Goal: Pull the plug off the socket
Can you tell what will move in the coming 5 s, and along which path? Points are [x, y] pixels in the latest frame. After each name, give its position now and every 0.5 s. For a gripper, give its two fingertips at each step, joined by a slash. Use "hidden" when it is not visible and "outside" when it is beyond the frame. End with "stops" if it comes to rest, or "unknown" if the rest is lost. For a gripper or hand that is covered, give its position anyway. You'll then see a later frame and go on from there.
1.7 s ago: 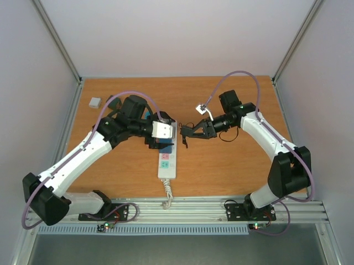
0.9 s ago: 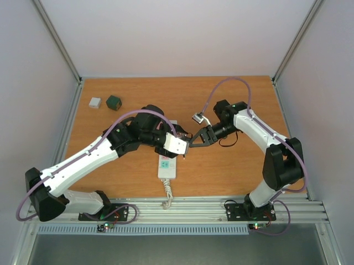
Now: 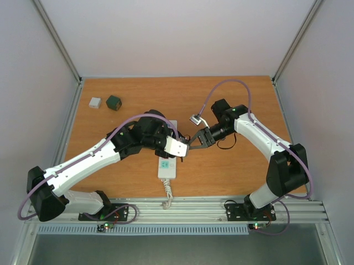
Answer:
black power adapter with cable: [181, 142] [179, 140] [169, 122] [147, 93] [132, 84] [129, 94] [133, 100] stops
robot's left gripper: [187, 140]/[184, 153] [186, 141]/[185, 150] [176, 119]/[176, 128] [153, 82]/[156, 90] [136, 71]/[141, 77] [135, 85]/[139, 90] [138, 95]/[142, 100] [138, 97]/[145, 103] [136, 90]/[144, 98] [134, 91]/[144, 105] [140, 108]/[150, 118]
robot's right gripper: [186, 148]/[185, 146] [186, 148]/[184, 144] [185, 142]/[185, 131] [185, 140]/[188, 125] [184, 141]/[188, 126] [182, 141]/[186, 128] [181, 140]/[185, 128] [181, 140]/[184, 127] [181, 140]/[184, 127] [181, 144]/[184, 130] [171, 137]/[175, 123]

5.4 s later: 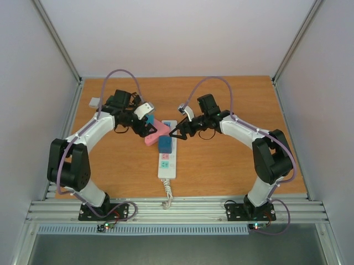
dark blue cube plug: [165, 144] [165, 144] [165, 144] [165, 145] [163, 150] [161, 153] [159, 154] [159, 155] [158, 155] [149, 147] [129, 130]
cyan square plug: [149, 118] hidden [149, 118] [149, 118] [147, 122] [145, 124] [144, 125] [143, 126] stops
pink triangular socket adapter: [156, 132] [156, 132] [156, 132] [156, 132] [154, 136] [152, 138] [150, 139] stops
white power strip: [168, 149] [168, 149] [168, 149] [168, 149] [166, 155] [163, 158] stops
robot's left gripper: [150, 119]/[158, 131] [162, 126]/[164, 144] [167, 133]/[166, 149] [167, 139]/[166, 150] [165, 144]/[163, 156] [162, 148]/[160, 160] [162, 148]/[159, 161] [162, 148]/[159, 160] [160, 147]/[158, 160] [150, 139]/[148, 152] [129, 123]/[133, 133]
robot's right gripper: [171, 138]/[173, 125] [176, 152]/[177, 138] [176, 162]/[175, 143] [173, 164]/[173, 143] [170, 167]/[171, 146] [167, 171]/[168, 150] [163, 169]/[164, 149] [163, 169]/[163, 150] [162, 169]/[162, 149] [162, 169]/[162, 149] [163, 172]/[162, 152]

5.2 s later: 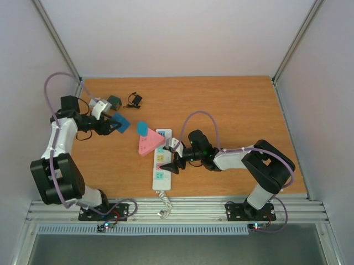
dark blue cube plug: [120, 123] [105, 122] [103, 122] [98, 122] [93, 123] stops
robot's left gripper: [115, 118]/[121, 124] [99, 120]/[106, 121] [97, 121]/[104, 120] [91, 122]/[99, 119] [81, 120]/[94, 117] [83, 107]/[99, 110] [107, 104]/[123, 110] [131, 118]/[145, 123] [135, 125]/[149, 128] [142, 128]/[152, 131] [145, 127]/[151, 128]
robot's right gripper: [162, 170]/[161, 149] [162, 162]/[162, 140] [162, 150]/[168, 128] [161, 145]/[168, 124] [159, 145]/[165, 125] [158, 139]/[162, 124] [154, 139]/[155, 135] [155, 142]/[156, 140] [159, 142]/[159, 141] stops

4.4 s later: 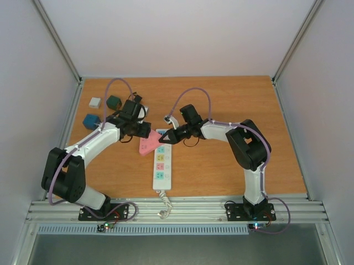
cyan square plug: hidden hidden [142, 128] [143, 128] [143, 128] [142, 128] [142, 126] [146, 125] [148, 128] [150, 130] [152, 136]
robot's left gripper: [141, 128]/[152, 131] [144, 127]/[151, 129] [146, 126]/[150, 127] [146, 126]/[149, 127] [144, 126]/[147, 126] [142, 126]/[145, 126] [142, 125]/[145, 124] [145, 123]/[147, 123] [146, 120]/[148, 121] [148, 127]/[149, 129] [151, 135]/[152, 137]
robot's right gripper: [159, 142]/[159, 141] [159, 142]/[159, 141] [159, 142]/[159, 141] [158, 141]/[158, 141] [158, 141]/[158, 141] [158, 141]/[158, 140] [158, 140]/[158, 140] [157, 139]/[158, 139] [161, 143]/[163, 140] [165, 141]/[166, 131] [168, 148]/[164, 137]

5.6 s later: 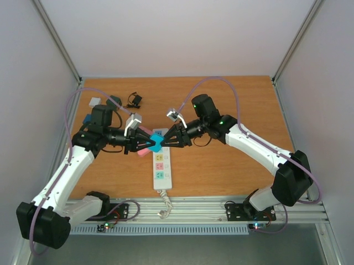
cyan square plug: [155, 142] [155, 143] [156, 144] [157, 143] [158, 142] [158, 142] [156, 140] [143, 133] [119, 127] [114, 126] [116, 126]
robot's left gripper: [155, 140]/[155, 143] [155, 141]/[155, 143] [154, 139]/[155, 144] [153, 142]/[153, 144] [154, 141]/[154, 143] [154, 140]/[154, 142] [154, 140]/[154, 142] [141, 131]/[142, 133] [117, 128]/[119, 128] [113, 126]/[115, 126] [113, 126]/[118, 125]
robot's right gripper: [162, 146]/[160, 142] [162, 146]/[161, 143] [162, 146]/[162, 144] [164, 152]/[161, 142] [161, 155]/[158, 147] [160, 152]/[157, 144] [157, 150]/[153, 140] [163, 136]/[161, 121] [168, 141]/[167, 126] [169, 147]/[169, 133] [169, 148]/[169, 134]

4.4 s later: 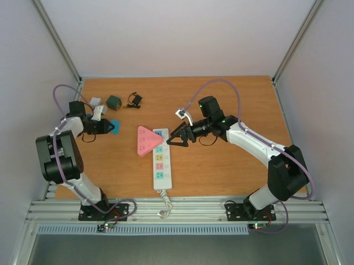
robot's left gripper: [113, 126]/[115, 126] [114, 125]/[117, 125] [108, 122]/[119, 122] [118, 126]/[129, 127] [133, 137]/[139, 135] [138, 142]/[142, 139] [141, 143]/[143, 141] [142, 142]/[143, 140] [144, 138]/[144, 137] [145, 139]/[144, 137] [138, 140]/[137, 136]
robot's right gripper: [169, 147]/[169, 133] [169, 148]/[169, 134] [169, 148]/[169, 134] [167, 148]/[170, 134] [164, 150]/[166, 134] [163, 152]/[164, 134] [162, 154]/[161, 135] [160, 149]/[158, 131] stops

